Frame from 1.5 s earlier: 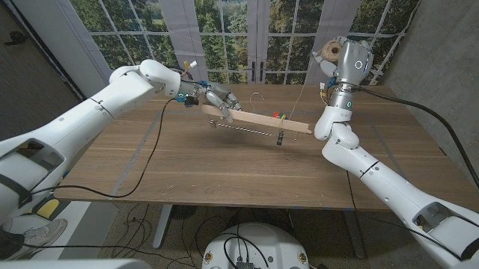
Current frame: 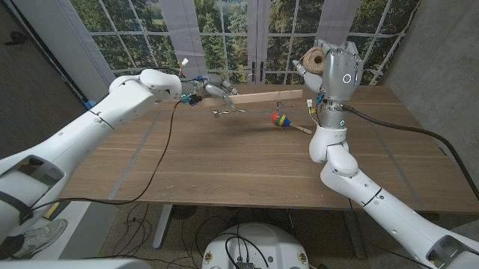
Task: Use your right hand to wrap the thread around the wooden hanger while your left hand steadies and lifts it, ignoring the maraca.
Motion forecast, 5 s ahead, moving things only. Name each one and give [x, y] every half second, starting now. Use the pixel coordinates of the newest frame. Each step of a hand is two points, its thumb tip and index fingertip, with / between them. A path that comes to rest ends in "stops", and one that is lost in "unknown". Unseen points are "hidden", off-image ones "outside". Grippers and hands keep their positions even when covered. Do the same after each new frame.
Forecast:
wooden clip hanger: [252, 99] [253, 91] [254, 87] [255, 86] [256, 87] [256, 89] [253, 94] [247, 102] [242, 110] [238, 116] [234, 122]
spool of brown twine: [315, 61] [316, 76] [315, 89] [315, 98] [314, 105] [312, 108] [311, 109] [307, 111] [303, 113] [297, 118] [292, 122]
left robot hand: [234, 107]/[239, 94] [237, 102]/[239, 87] [237, 99]/[239, 83] [238, 97]/[240, 82] [239, 98]/[240, 83] [239, 99]/[241, 85] [238, 103]/[238, 91] [233, 111]/[232, 99] [228, 118]/[226, 107] [225, 124]/[222, 114] [223, 130]/[219, 121]
right robot hand: [294, 62]/[316, 43] [297, 78]/[317, 61] [296, 90]/[317, 76] [296, 100]/[317, 87] [296, 106]/[315, 94] [295, 111]/[314, 98] [295, 111]/[313, 99] [291, 114]/[309, 101] [287, 117]/[305, 103] [282, 123]/[299, 108] [278, 128]/[294, 112]

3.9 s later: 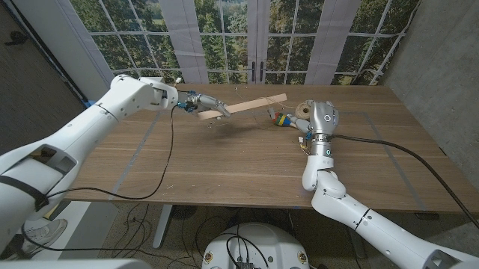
wooden clip hanger: [242, 108] [238, 114] [234, 121] [230, 126] [227, 129] [228, 129] [228, 130] stops
spool of brown twine: [304, 112] [299, 117] [293, 121] [289, 125] [288, 127] [286, 132] [286, 136] [283, 139] [279, 140] stops
left robot hand: [229, 117]/[227, 106] [226, 123]/[223, 113] [223, 129]/[219, 119] [221, 134]/[216, 125] [221, 133]/[214, 126] [220, 129]/[215, 127] [221, 128]/[215, 128] [221, 126]/[217, 128] [221, 123]/[220, 128] [219, 117]/[210, 111] [217, 102]/[210, 91]
right robot hand: [288, 116]/[306, 102] [283, 121]/[301, 107] [279, 127]/[295, 111] [274, 132]/[290, 115] [273, 134]/[288, 118] [273, 139]/[286, 122] [274, 137]/[285, 122] [273, 134]/[286, 121] [272, 130]/[287, 117] [275, 117]/[288, 106] [279, 108]/[289, 98]

